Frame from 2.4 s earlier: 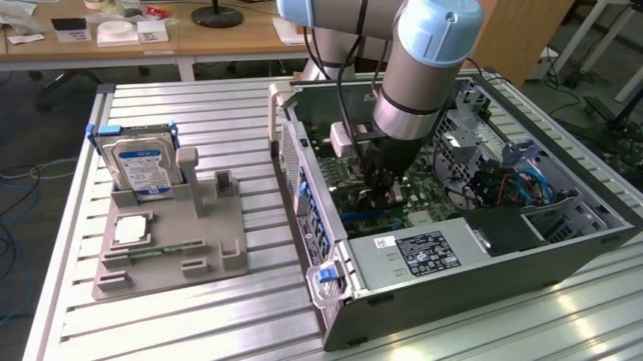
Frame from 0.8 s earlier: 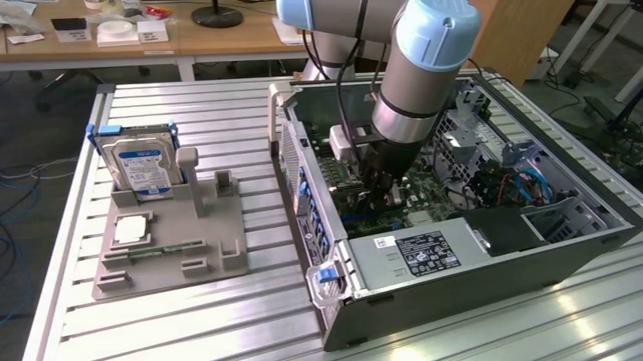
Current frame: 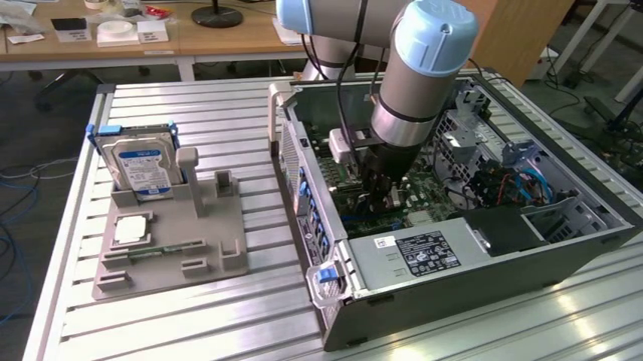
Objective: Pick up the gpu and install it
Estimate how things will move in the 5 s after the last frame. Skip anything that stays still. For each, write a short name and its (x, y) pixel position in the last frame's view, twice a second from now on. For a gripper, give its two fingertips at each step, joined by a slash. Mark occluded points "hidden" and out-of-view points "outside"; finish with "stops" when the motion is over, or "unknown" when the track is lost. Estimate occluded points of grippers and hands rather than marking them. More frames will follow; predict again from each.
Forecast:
gripper: (365, 205)/(368, 214) (365, 205)/(368, 214) (364, 205)/(368, 214) (363, 207)/(367, 216) (363, 207)/(367, 216) (363, 207)/(367, 216) (364, 202)/(369, 214) (366, 194)/(371, 206) (369, 185)/(374, 197) (370, 182)/(375, 194) (373, 188)/(373, 189)

